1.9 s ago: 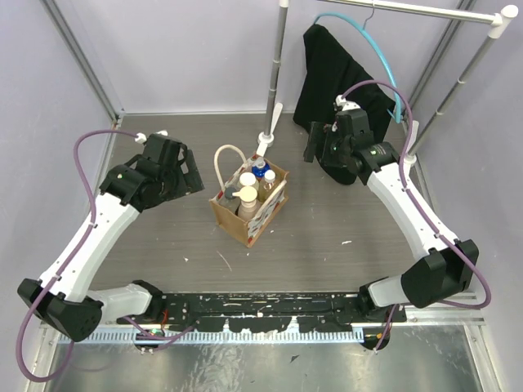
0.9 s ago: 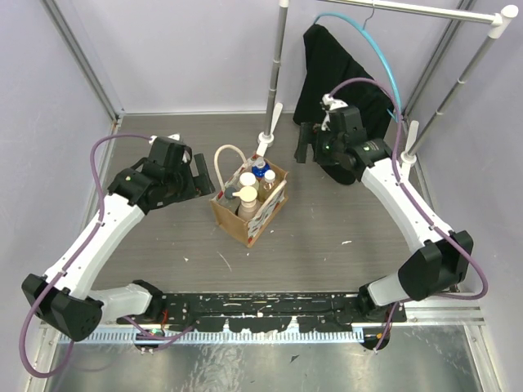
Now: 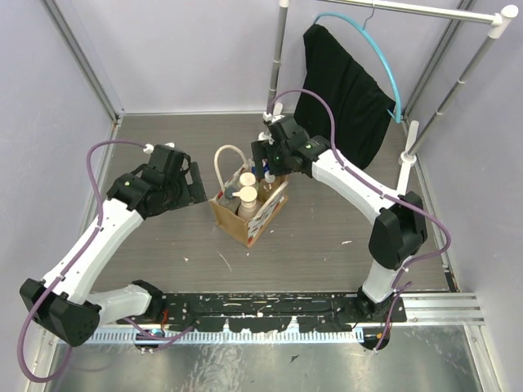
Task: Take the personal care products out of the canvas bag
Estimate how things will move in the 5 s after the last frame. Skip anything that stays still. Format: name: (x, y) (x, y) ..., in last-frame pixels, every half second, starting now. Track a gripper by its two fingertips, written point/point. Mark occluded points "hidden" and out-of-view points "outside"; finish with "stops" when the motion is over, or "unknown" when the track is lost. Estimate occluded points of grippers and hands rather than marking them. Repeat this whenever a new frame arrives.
clear amber bottle with white cap: (267, 189) (267, 189) (267, 189) (268, 189) (268, 189) (269, 178) (276, 150) (321, 153) (329, 188) (330, 195) (331, 197)
left gripper: (201, 201)/(166, 208) (202, 204)/(166, 212) (202, 208)/(167, 216) (201, 210)/(167, 219) (201, 212)/(167, 220) stops
right gripper: (260, 178)/(292, 172) (259, 186)/(289, 178) (256, 190)/(284, 183) (257, 187)/(278, 182) (260, 183)/(275, 181) (261, 171)/(275, 169) (267, 143)/(283, 143) (315, 148)/(330, 150) (323, 183)/(338, 184) (322, 192)/(341, 194) (310, 188)/(354, 192)

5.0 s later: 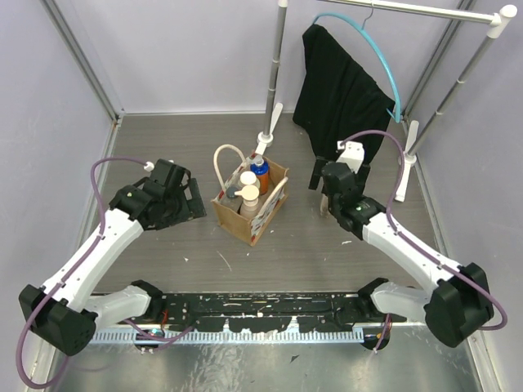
orange and blue pump bottle: (260, 176) (260, 176) (261, 176) (263, 176) (266, 176) (273, 166) (293, 162) (308, 170) (305, 182) (290, 187) (287, 206)
beige pump bottle: (250, 206) (250, 206) (250, 206) (250, 206) (250, 206) (250, 206) (243, 208) (238, 210) stops
left gripper: (200, 216)/(166, 224) (199, 209)/(165, 217) (203, 192)/(169, 200) (214, 187)/(180, 194) (220, 182)/(198, 186) (218, 179)/(211, 181) (212, 179)/(207, 181) (211, 180)/(204, 182) (215, 180)/(200, 184) (209, 181)/(204, 183) (209, 181)/(204, 183)
right gripper: (313, 189)/(357, 194) (263, 171)/(301, 171) (246, 171)/(276, 167) (253, 171)/(271, 169) (259, 171)/(270, 170) (267, 162)/(277, 161) (287, 160)/(298, 160) (298, 166)/(312, 167) (281, 173)/(310, 175) (246, 165)/(282, 162) (241, 180)/(271, 172)

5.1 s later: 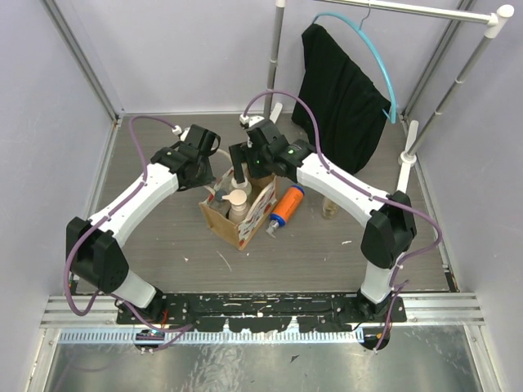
orange and blue pump bottle: (286, 208) (287, 209) (288, 209) (288, 209) (288, 209) (288, 209) (288, 209) (288, 209) hidden hidden (297, 212)
pale green bottle with cream cap: (242, 192) (243, 193) (250, 190) (287, 146) (314, 147) (313, 166) (312, 174) hidden (311, 173) stops
right gripper: (240, 182)/(269, 174) (235, 189)/(262, 180) (243, 188)/(258, 181) (281, 145)/(299, 144) (308, 141)/(327, 144) (307, 158)/(325, 160) (295, 167)/(330, 166) (289, 200)/(323, 201) (278, 228)/(303, 229) (269, 235)/(287, 239) (270, 231)/(281, 236)

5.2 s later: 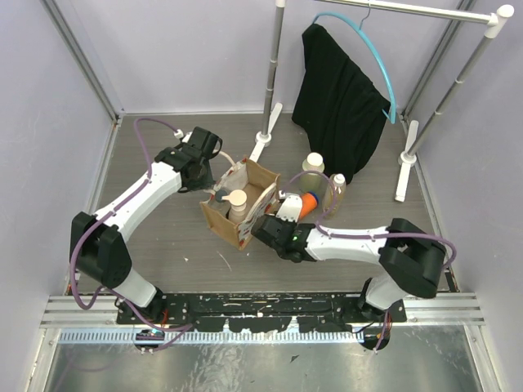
orange and blue pump bottle: (297, 212) (299, 212) (299, 211) (299, 211) (297, 211) (295, 210) (293, 205) (294, 195) (292, 191) (288, 195) (288, 204)
right gripper: (270, 229)/(278, 235) (276, 227)/(283, 233) (274, 226)/(281, 232) (270, 227)/(279, 235) (270, 228)/(280, 235) (273, 230)/(281, 236) (279, 226)/(287, 230) (286, 215)/(294, 217) stops

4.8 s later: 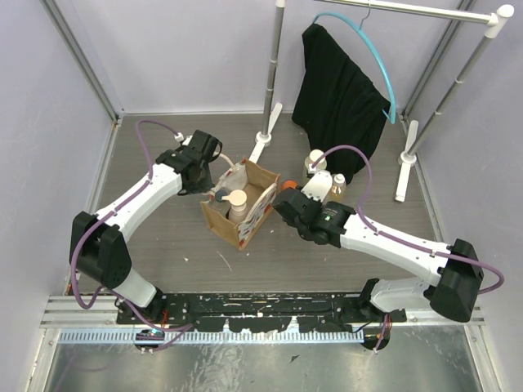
orange and blue pump bottle: (288, 196) (288, 209) (292, 206) (302, 202) (307, 223) (312, 225) (314, 224) (312, 219) (297, 230) (278, 237) (271, 239)
right gripper: (287, 213)/(295, 214) (290, 214)/(298, 213) (294, 210)/(302, 209) (303, 204)/(312, 202) (303, 199)/(322, 202) (309, 224)/(331, 226) (316, 246)/(332, 246) (313, 241)/(324, 241) (311, 221)/(322, 222) (289, 252)/(306, 249) (272, 270)/(291, 267)

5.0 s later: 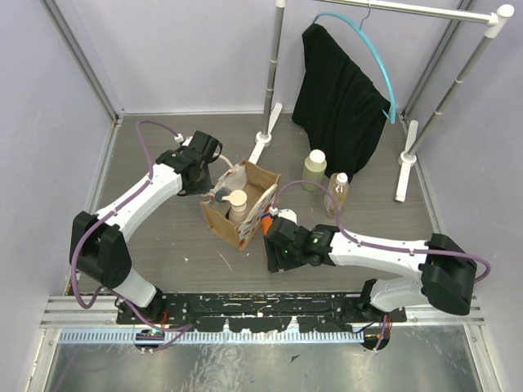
orange and blue pump bottle: (271, 239) (273, 237) (277, 237) (300, 227) (309, 204) (308, 219) (308, 215) (309, 208) (308, 203) stops
right gripper: (272, 270)/(291, 267) (274, 262)/(284, 261) (283, 251)/(292, 250) (305, 233)/(314, 232) (310, 209)/(319, 209) (308, 205)/(317, 206) (307, 200)/(316, 201) (309, 189)/(318, 190) stops

